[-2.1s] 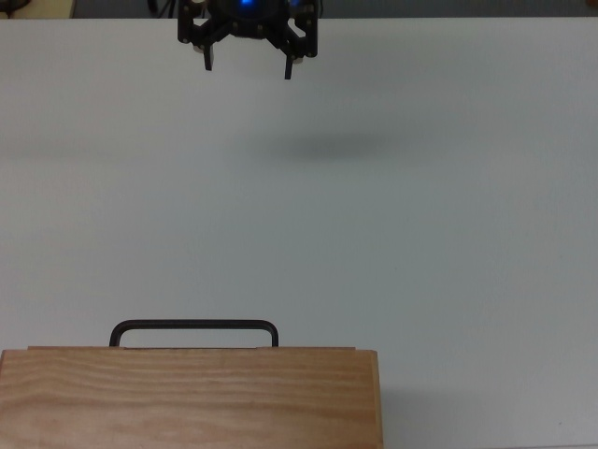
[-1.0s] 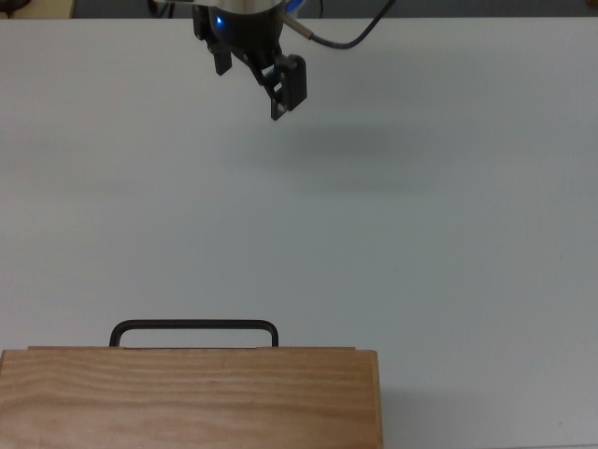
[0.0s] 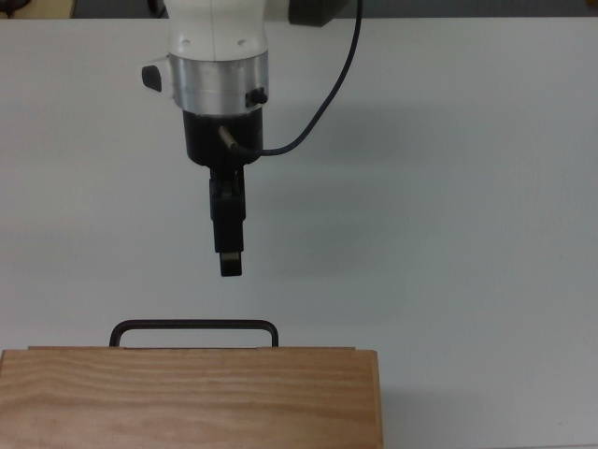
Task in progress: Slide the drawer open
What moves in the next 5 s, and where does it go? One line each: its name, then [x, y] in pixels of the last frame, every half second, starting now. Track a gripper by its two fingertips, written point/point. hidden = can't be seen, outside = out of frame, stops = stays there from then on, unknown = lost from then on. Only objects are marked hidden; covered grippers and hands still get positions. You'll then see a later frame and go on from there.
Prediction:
wooden drawer with black handle: [187, 447] [187, 447] [187, 447] [187, 447] [189, 447] [193, 415] [197, 373] [198, 355] [198, 355] [198, 355] [198, 349]
gripper: [232, 229]/[231, 273] [210, 290]/[200, 320] [203, 327]/[194, 345] [200, 338]/[198, 343] [201, 327]/[199, 332] [206, 285]/[204, 289] [210, 237]/[208, 243] [213, 191]/[212, 196] [214, 191]/[212, 203] [209, 207]/[205, 230] [200, 229]/[199, 234]

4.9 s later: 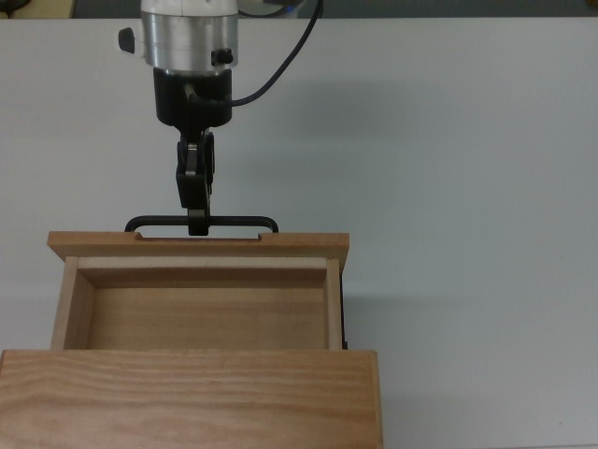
wooden drawer with black handle: [197, 354] [201, 322] [204, 274] [207, 240] stops
gripper: [201, 229]/[199, 235] [204, 201]/[203, 207] [211, 173]/[211, 181] [214, 126]/[213, 134] [215, 109]/[214, 116] [211, 50]/[214, 83] [197, 24]/[246, 63] [195, 39]/[263, 54] [189, 44]/[259, 50] [191, 54]/[259, 60] [191, 57]/[259, 62]

